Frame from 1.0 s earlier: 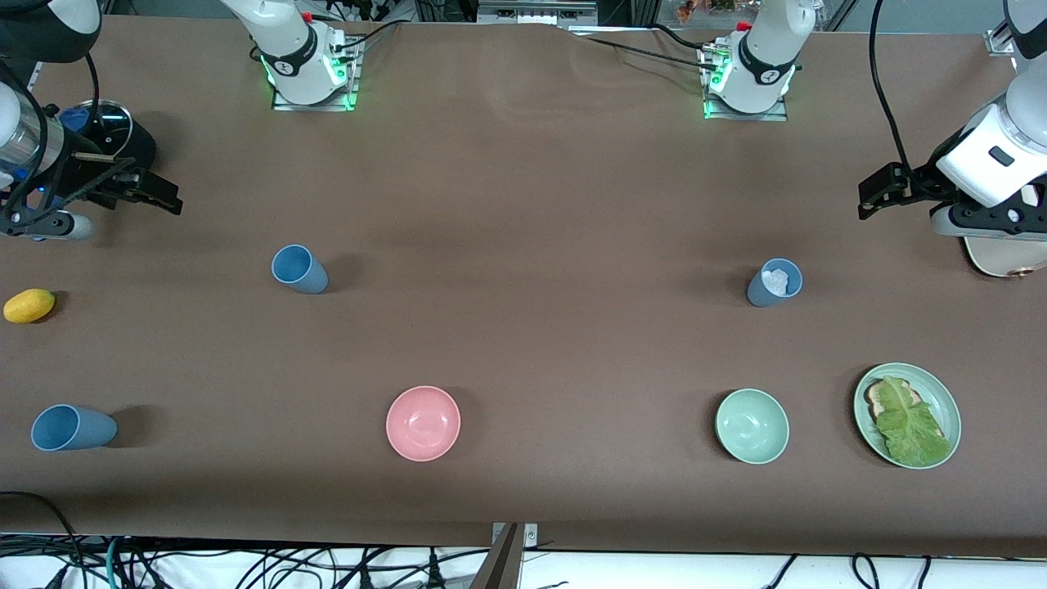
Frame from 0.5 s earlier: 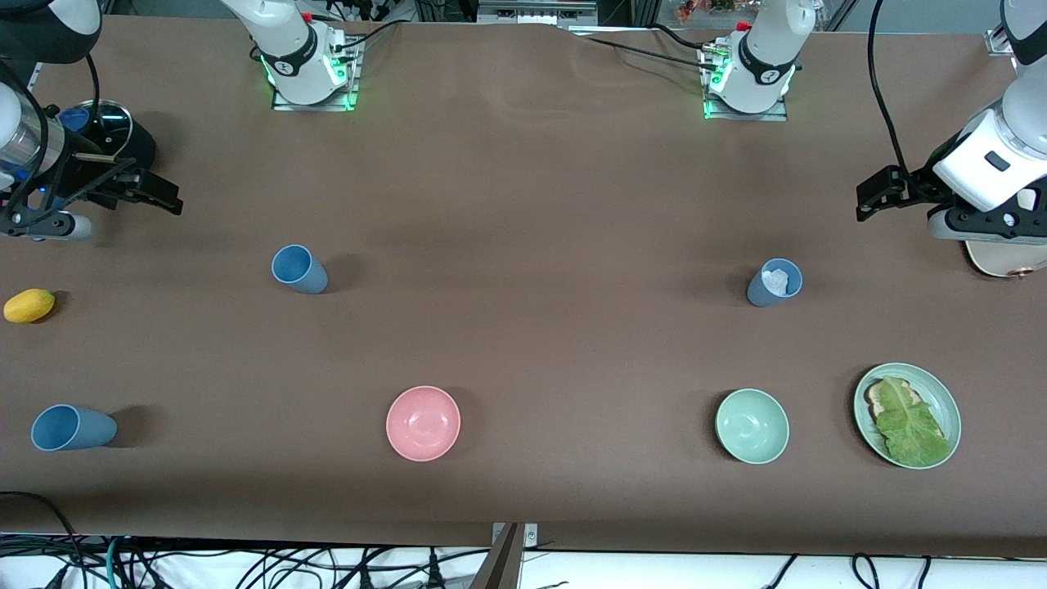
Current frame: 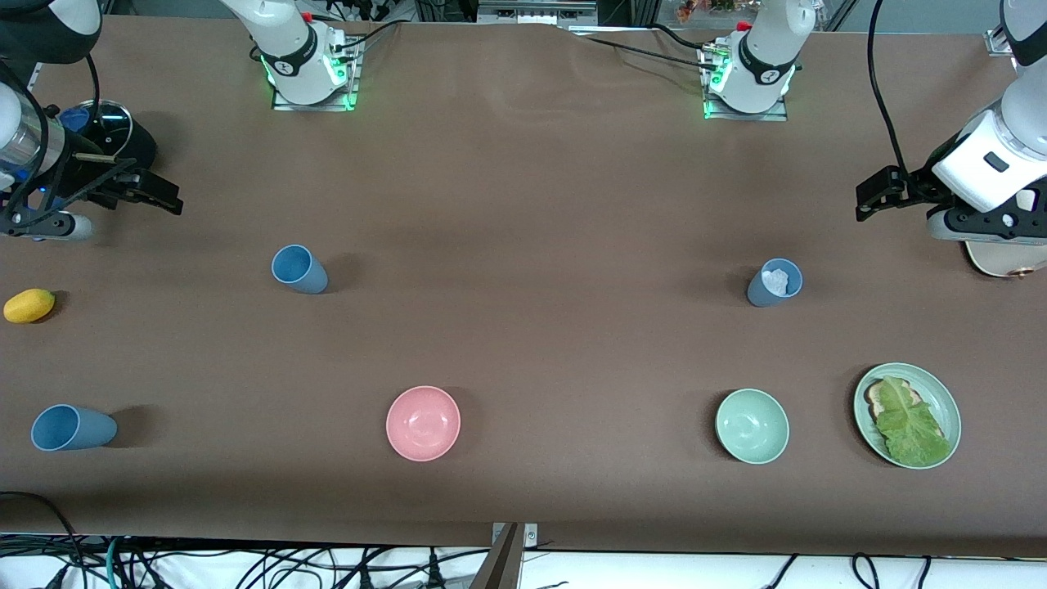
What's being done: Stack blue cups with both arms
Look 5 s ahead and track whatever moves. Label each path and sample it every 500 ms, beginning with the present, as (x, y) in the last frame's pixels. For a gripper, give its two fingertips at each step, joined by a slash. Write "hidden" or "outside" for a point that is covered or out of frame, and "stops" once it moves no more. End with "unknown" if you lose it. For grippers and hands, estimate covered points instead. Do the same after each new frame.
blue cup with white contents: (774, 283) (774, 283) (774, 283) (774, 283) (774, 283) (774, 283) (774, 283) (774, 283) (774, 283) (767, 282) (715, 274)
robot's left gripper: (860, 214)/(925, 219) (860, 213)/(925, 217) (860, 212)/(925, 217) (860, 212)/(925, 217) (860, 212)/(924, 217) (858, 213)/(923, 218) (835, 230)/(895, 235) (798, 277)/(846, 286) (776, 278)/(812, 285) (783, 286)/(788, 287) (738, 281)/(741, 282)
robot's right gripper: (118, 204)/(177, 209) (119, 205)/(178, 210) (119, 205)/(179, 210) (120, 204)/(179, 209) (120, 205)/(179, 209) (122, 205)/(180, 210) (157, 220)/(212, 224) (215, 255)/(262, 257) (242, 260)/(285, 262) (258, 261)/(284, 262) (275, 264)/(278, 264)

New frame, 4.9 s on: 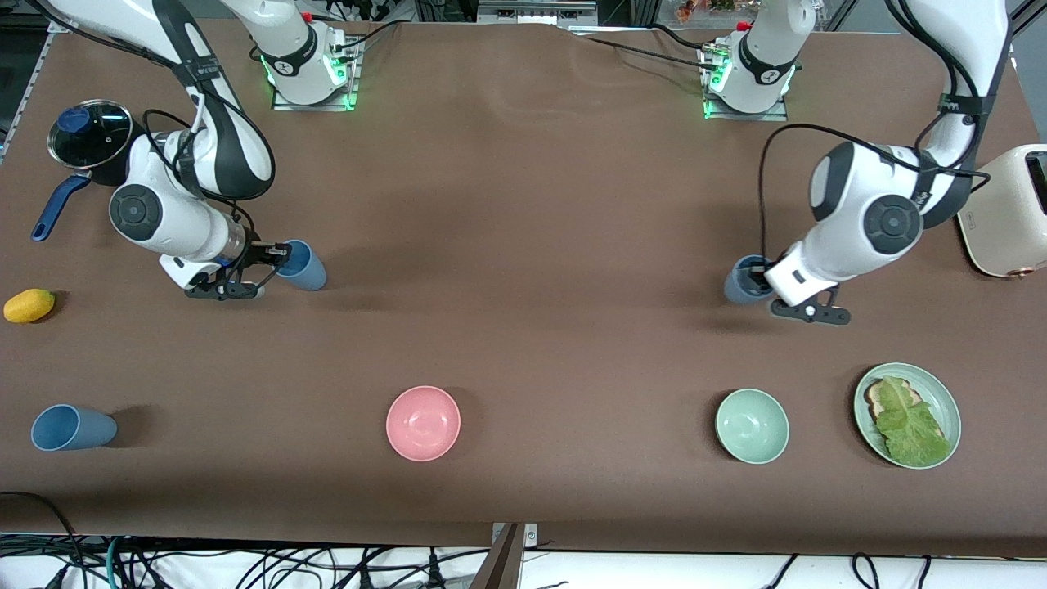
blue cup: (299, 265) (298, 272) (373, 270) (461, 258) (539, 248) (573, 245) stops
blue cup with white contents: (751, 280) (627, 259) (589, 257) (573, 257) stops
robot's left gripper: (765, 285)/(768, 285) (640, 261)/(642, 261) (579, 261)/(592, 261) (593, 247)/(641, 244) (689, 251)/(745, 251) (751, 247)/(811, 253) (803, 239)/(864, 248) (810, 196)/(873, 204) (821, 195)/(883, 201) stops
robot's right gripper: (275, 262)/(278, 262) (272, 269)/(275, 269) (348, 268)/(351, 269) (434, 250)/(437, 251) (526, 228)/(529, 230) (559, 229)/(562, 230) (561, 228)/(564, 230) (545, 227)/(569, 241) (407, 266)/(453, 287) (326, 297)/(374, 312) (218, 275)/(265, 286)

